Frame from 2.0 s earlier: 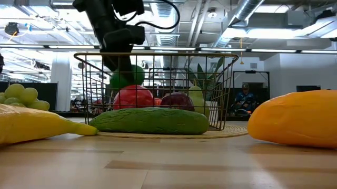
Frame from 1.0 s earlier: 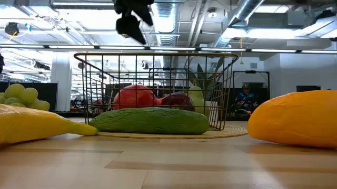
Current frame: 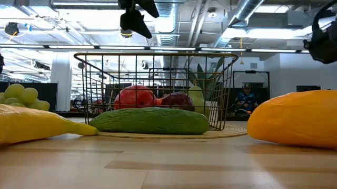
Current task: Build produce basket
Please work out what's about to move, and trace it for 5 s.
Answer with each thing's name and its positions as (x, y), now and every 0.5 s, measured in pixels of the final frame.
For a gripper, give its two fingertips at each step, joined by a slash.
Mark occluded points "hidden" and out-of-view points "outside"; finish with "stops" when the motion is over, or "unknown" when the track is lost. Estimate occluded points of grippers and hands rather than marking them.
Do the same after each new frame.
red-orange mango: hidden hidden hidden hidden hidden hidden hidden (190, 42) (196, 59) (202, 71) (207, 87)
robot's left gripper: (151, 37)/(157, 18) (166, 16)/outside outside outside outside outside (189, 7)/outside (184, 57)/(197, 45) (192, 61)/(207, 47) (199, 71)/(215, 57) (197, 84)/(223, 62)
robot's right gripper: outside outside outside outside outside outside outside outside outside outside/(278, 8) outside/(295, 20)

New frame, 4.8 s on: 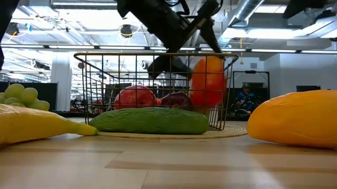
red-orange mango: (208, 82) (206, 94) (205, 104) stops
robot's left gripper: (201, 81)/(223, 62) (200, 63)/(224, 36) outside outside outside outside outside outside outside outside (141, 60)/(147, 53)
robot's right gripper: outside/(290, 16) outside/(306, 32) (326, 64)/(299, 82) outside/(326, 128) (319, 45)/(305, 66) outside outside outside outside outside outside

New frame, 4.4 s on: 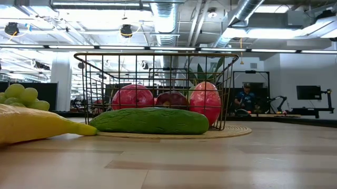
orange papaya: hidden hidden hidden (116, 74) (104, 83) stops
green pear: hidden hidden hidden hidden hidden hidden hidden hidden (336, 146) (335, 131) hidden
robot's left gripper: outside (145, 51)/(149, 45) (121, 76)/(135, 68) (116, 76)/(135, 65) (116, 65)/(138, 50) (115, 31)/(135, 4) (103, 18)/outside (104, 16)/outside (105, 16)/outside (105, 16)/outside (122, 3)/outside

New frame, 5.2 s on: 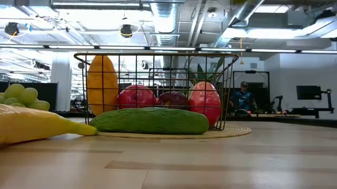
orange papaya: (103, 86) (103, 86) (103, 86) (103, 86) (103, 86) (103, 86) (103, 86) (103, 86) (103, 86) (103, 86) (110, 88)
green pear: hidden hidden hidden hidden hidden hidden (148, 50) (137, 67) (128, 80) (126, 81) (131, 83)
robot's left gripper: outside outside outside outside outside outside (165, 18)/(172, 10) (134, 65)/(141, 64) (128, 71)/(138, 68) (125, 19)/outside outside
robot's right gripper: outside outside outside outside outside outside outside outside outside outside (228, 18)/(217, 37)

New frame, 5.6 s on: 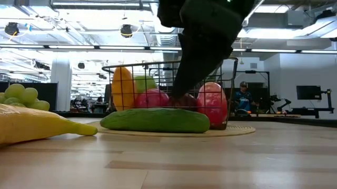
red-orange mango: (212, 104) (209, 104) (207, 104) (205, 104) stops
green cucumber: (155, 121) (155, 121) (155, 121) (155, 121) (155, 121) (155, 121) (154, 121) (157, 93) (164, 47) hidden hidden
dark red apple: (182, 109) (180, 109) (177, 109) (175, 109) stops
robot's left gripper: outside outside (103, 7)/outside (91, 43)/(97, 8) (110, 62)/(110, 43) (131, 105)/(134, 109) (137, 121)/(137, 123) (142, 122)/(143, 122) (145, 65)/(146, 60) outside outside
robot's right gripper: (186, 87)/(188, 88) (226, 26)/(219, 36) (256, 51)/(250, 48) (237, 77)/(235, 73) (281, 5)/(278, 9) outside outside outside outside outside outside

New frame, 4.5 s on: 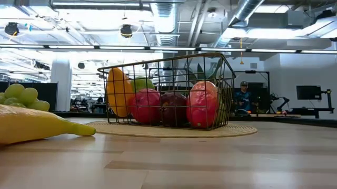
green cucumber: hidden hidden hidden hidden hidden hidden (176, 75) (166, 89) stops
robot's left gripper: outside outside outside outside outside (167, 56)/(167, 55) (167, 77)/(169, 78) (156, 57)/(157, 50) (76, 4)/outside (37, 57)/outside (14, 110)/outside

